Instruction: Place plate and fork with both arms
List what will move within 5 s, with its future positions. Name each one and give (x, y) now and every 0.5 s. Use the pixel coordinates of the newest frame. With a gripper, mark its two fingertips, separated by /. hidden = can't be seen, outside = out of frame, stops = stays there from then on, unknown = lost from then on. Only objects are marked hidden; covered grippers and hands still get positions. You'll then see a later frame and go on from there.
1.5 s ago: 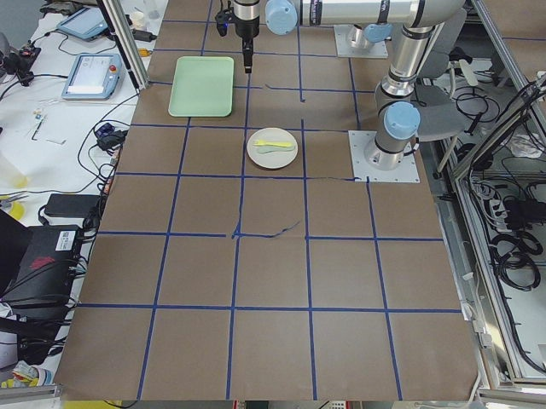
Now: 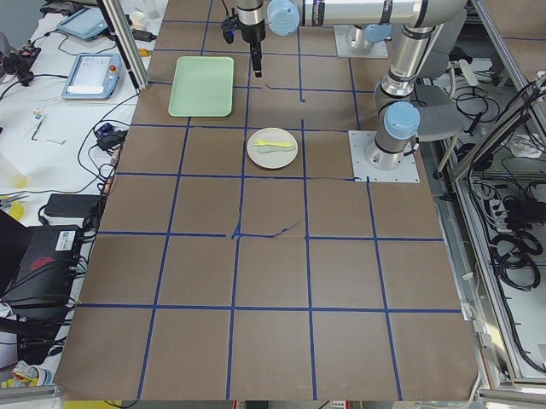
white round plate: (272, 148) (272, 148) (272, 148) (272, 148) (272, 148) (272, 148) (264, 140) (257, 132) (243, 117) (225, 97) (207, 77)
yellow plastic fork: (272, 143) (272, 143) (272, 143) (272, 143) (272, 143) (272, 143) (264, 135) (257, 128) hidden hidden hidden
pale green spoon: (275, 150) (275, 150) (275, 150) (275, 150) (275, 150) (274, 150) (267, 142) (259, 134) hidden hidden hidden
right gripper: (258, 78)/(258, 73) (259, 102)/(259, 97) (260, 133)/(259, 128) (267, 163)/(266, 157) (272, 173)/(271, 166) (274, 174)/(273, 167) (265, 167)/(264, 161) (255, 159)/(255, 154) (240, 143)/(240, 139) (221, 122)/(221, 118) (202, 100)/(202, 96)

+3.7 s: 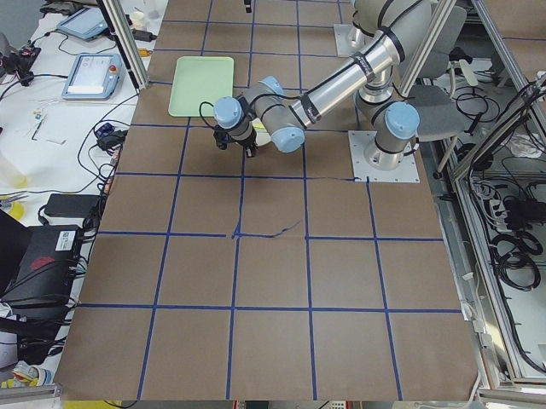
white round plate: (253, 129) (235, 109) (217, 89) (204, 75) (206, 77) stops
yellow plastic fork: (254, 124) hidden hidden hidden hidden hidden hidden hidden hidden hidden (207, 75)
pale green spoon: (256, 130) hidden hidden hidden hidden hidden hidden hidden hidden hidden (210, 80)
right gripper: (251, 156)/(251, 151) (232, 134)/(232, 130) (213, 113)/(213, 109) (199, 97)/(199, 93) (201, 98)/(201, 95) (202, 99)/(202, 95) (202, 97)/(202, 93) (203, 97)/(202, 93) (211, 105)/(208, 101) (216, 108)/(213, 104) (219, 110)/(216, 105)
left gripper: (248, 13)/(248, 9) (249, 13)/(249, 10) (249, 14)/(249, 11) (249, 15)/(249, 11) (249, 15)/(249, 12) (249, 15)/(249, 12) (248, 15)/(248, 12) (232, 22)/(232, 18) (214, 46)/(214, 41) (210, 60)/(210, 55) (209, 70)/(209, 66)

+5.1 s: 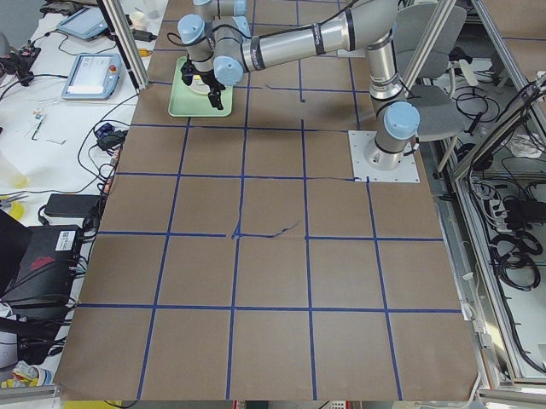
left gripper: (209, 72)/(209, 67) (209, 74)/(209, 70) (209, 76)/(209, 72) (209, 73)/(209, 70) (209, 71)/(209, 69) (209, 69)/(209, 67) (209, 67)/(209, 65) (210, 66)/(210, 63) (210, 65)/(210, 62) (209, 61)/(209, 57) (207, 56)/(207, 52)

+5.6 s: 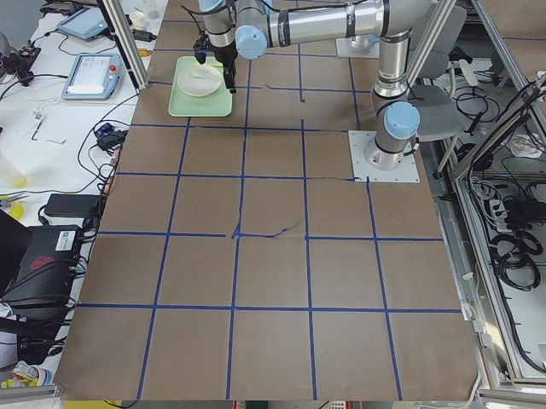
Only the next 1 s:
right gripper: (233, 94)/(230, 89) (243, 88)/(241, 83) (253, 83)/(252, 78)

